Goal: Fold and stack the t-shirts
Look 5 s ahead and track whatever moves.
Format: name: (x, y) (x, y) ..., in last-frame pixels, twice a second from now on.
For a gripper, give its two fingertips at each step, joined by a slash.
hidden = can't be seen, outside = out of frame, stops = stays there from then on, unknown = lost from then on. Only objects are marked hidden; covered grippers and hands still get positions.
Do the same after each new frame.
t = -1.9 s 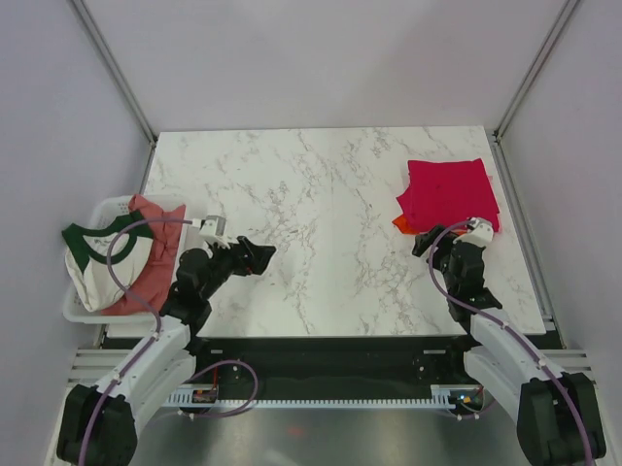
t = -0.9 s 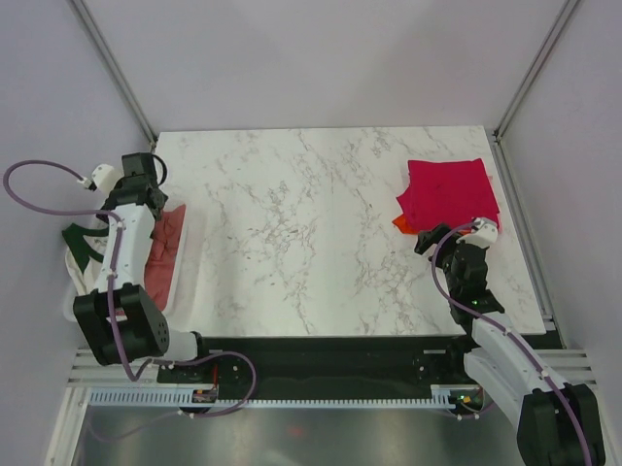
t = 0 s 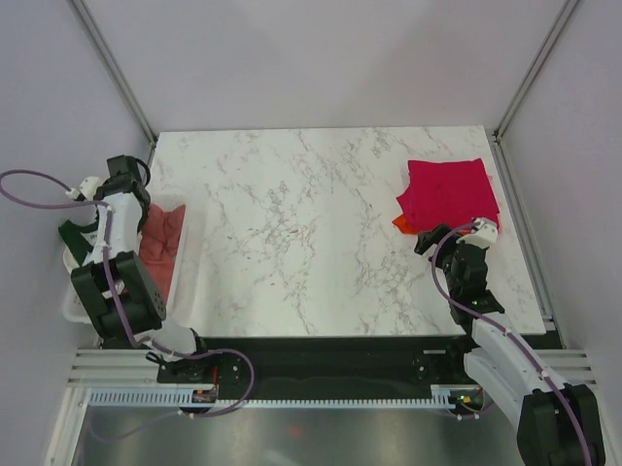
cream t-shirt with green sleeves: (105, 252) (159, 233) (213, 213) (278, 201) (285, 227) (292, 252) (296, 269) (296, 269) (296, 269) (287, 221) (295, 205)
robot's left gripper: (131, 232)/(131, 232) (119, 183)/(119, 183) (180, 115)/(180, 115) (316, 121)/(316, 121) (267, 156)/(267, 156) (223, 236)/(223, 236) (214, 248)/(214, 248) (213, 248)/(213, 248) (214, 247)/(214, 247) (217, 209)/(217, 209) (195, 262)/(216, 238)
robot's right gripper: (420, 232)/(446, 244) (420, 233)/(446, 244) (418, 234)/(444, 244) (418, 234)/(444, 245) (417, 234)/(443, 244) (413, 236)/(439, 245) (389, 238)/(413, 240) (370, 227)/(387, 228) (369, 237)/(374, 237) (373, 182)/(373, 182) (398, 244)/(420, 249)

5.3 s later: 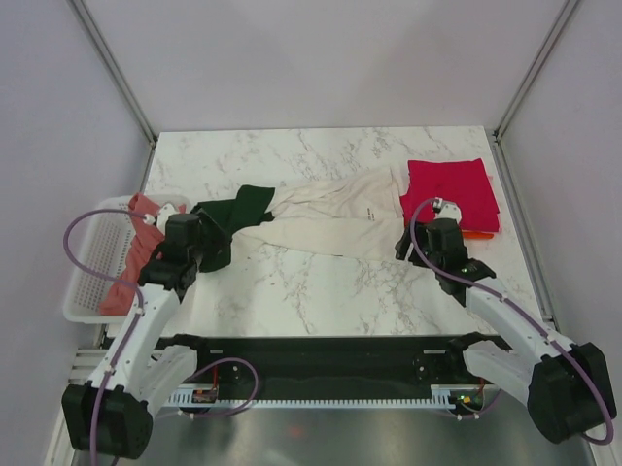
cream t-shirt with green sleeves: (311, 219) (311, 219) (311, 221) (311, 222) (310, 228) stops
robot's left gripper: (202, 256)/(226, 234) (222, 222)/(246, 207) (241, 218)/(243, 217) (253, 228)/(253, 228) (237, 264)/(259, 258) (232, 268)/(252, 261) (219, 273)/(234, 265) (235, 274)/(239, 272) (243, 266)/(243, 266) (247, 268)/(247, 268) (272, 277)/(272, 277)
robot's right gripper: (397, 246)/(420, 251) (384, 208)/(402, 212) (392, 207)/(409, 212) (391, 210)/(409, 215) (389, 211)/(409, 217) (386, 211)/(407, 217) (384, 211)/(405, 216) (384, 211)/(405, 216) (384, 211)/(405, 216) (383, 211)/(404, 217) (368, 218)/(389, 221)

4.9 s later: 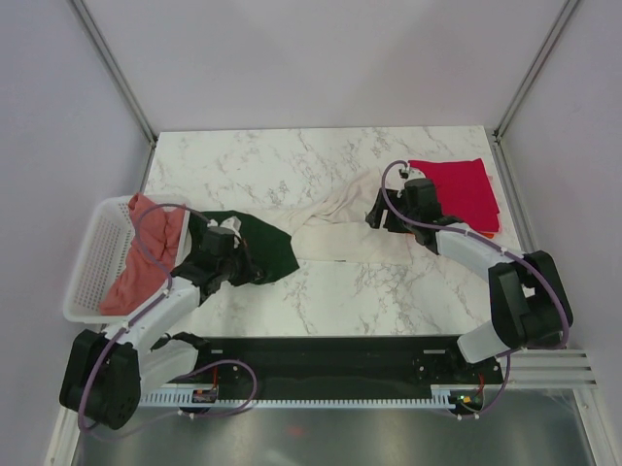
robot's left gripper: (264, 272)/(264, 272) (282, 292)/(290, 291) (263, 284)/(290, 285) (270, 296)/(293, 300) (277, 295)/(293, 297) (268, 282)/(268, 282) (235, 265)/(235, 265) (179, 241)/(179, 241) (181, 248)/(181, 248) (200, 253)/(200, 253) (200, 249)/(200, 249)
robot's right gripper: (367, 219)/(388, 221) (369, 218)/(390, 221) (370, 219)/(392, 222) (370, 219)/(392, 222) (371, 217)/(393, 220) (376, 216)/(399, 219) (389, 212)/(416, 219) (386, 217)/(407, 222) (365, 198)/(386, 201) (345, 181)/(363, 182) (336, 180)/(357, 180)

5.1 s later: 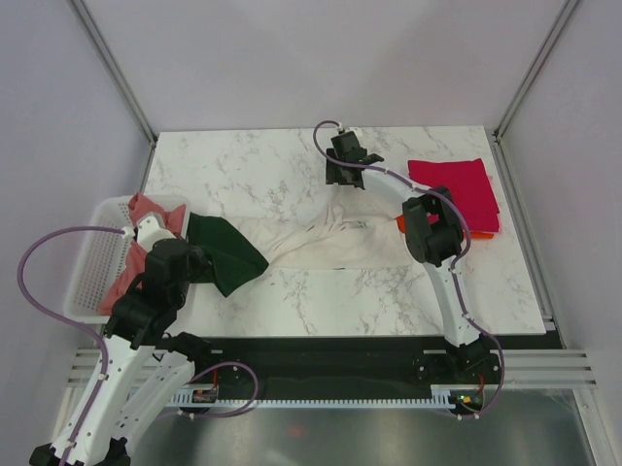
cream t-shirt with green sleeves: (303, 239) (305, 237) (312, 220) (279, 198) (253, 195) (284, 240) (294, 179) (269, 108) (282, 152) (299, 203) (300, 212)
robot's left gripper: (200, 249)/(200, 249) (202, 247)/(202, 247) (207, 221)/(207, 221) (140, 113)/(140, 113) outside (67, 91)/(67, 91) (173, 20)/(173, 20) (175, 15)/(175, 15) (198, 163)/(198, 163) (197, 228)/(197, 228) (209, 243)/(209, 243)
robot's right gripper: (333, 179)/(353, 178) (346, 181)/(346, 181) (384, 141)/(384, 141) (415, 115)/(415, 115) (506, 113)/(506, 113) (499, 113)/(499, 113) (430, 65)/(430, 65) (410, 97)/(410, 97) (404, 204)/(404, 204) (415, 240)/(415, 240) (411, 233)/(427, 238)

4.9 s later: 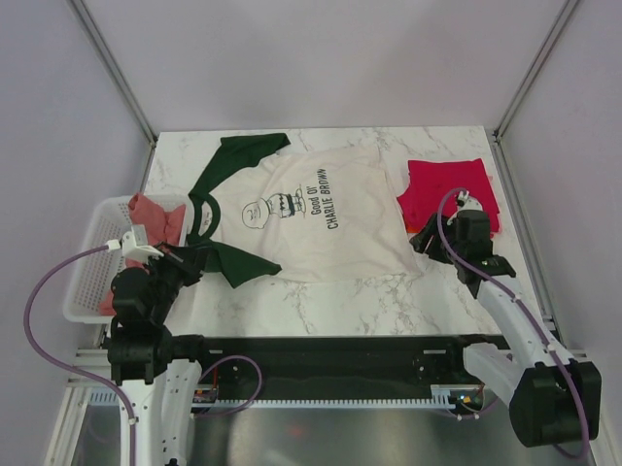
cream t-shirt with green sleeves: (300, 212) (300, 212) (300, 212) (300, 212) (300, 212) (300, 212) (302, 211) (319, 208) (341, 203) stops
folded red and orange shirt stack: (449, 198) (449, 198) (451, 198) (476, 198) (488, 199) stops
robot's left gripper: (208, 242)/(208, 242) (213, 245)/(213, 245) (213, 244)/(213, 244) (214, 245)/(214, 245) (215, 245)/(215, 245) (215, 246)/(215, 246) (215, 246)/(215, 246) (229, 254)/(229, 254) (235, 254)/(235, 254) (235, 243)/(235, 243) (236, 243)/(236, 243)
robot's right gripper: (411, 240)/(427, 246) (395, 200)/(401, 201) (408, 203)/(412, 204) (430, 203)/(440, 206) (410, 186)/(430, 194) (377, 182)/(396, 187) (384, 186)/(389, 187) (421, 180)/(422, 180) (407, 174)/(435, 181) (427, 205)/(456, 219) (434, 247)/(451, 259)

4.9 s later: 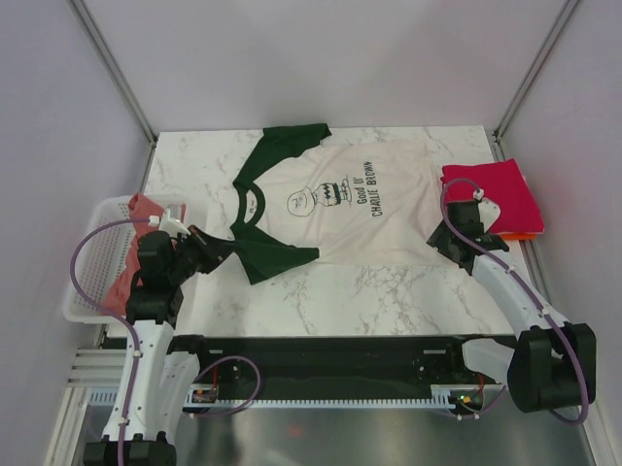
cream t-shirt with green sleeves: (341, 203) (340, 202) (339, 201) (339, 201) (339, 201) (339, 201) (339, 201) (338, 198) (336, 193) (333, 189) (333, 187)
robot's left gripper: (236, 243)/(236, 243) (231, 238)/(231, 238) (227, 238)/(227, 238) (227, 238)/(227, 238) (227, 239)/(227, 239) (228, 239)/(228, 239) (228, 239)/(228, 239) (224, 214)/(224, 214) (226, 195)/(226, 195) (234, 181)/(234, 181) (235, 160)/(235, 160)
robot's right gripper: (435, 241)/(454, 254) (435, 254)/(452, 267) (441, 257)/(453, 268) (445, 257)/(460, 273) (445, 258)/(462, 275) (449, 257)/(458, 266) (456, 261)/(456, 261) (454, 238)/(454, 238) (449, 206)/(449, 206) (444, 187)/(444, 187) (446, 181)/(446, 181)

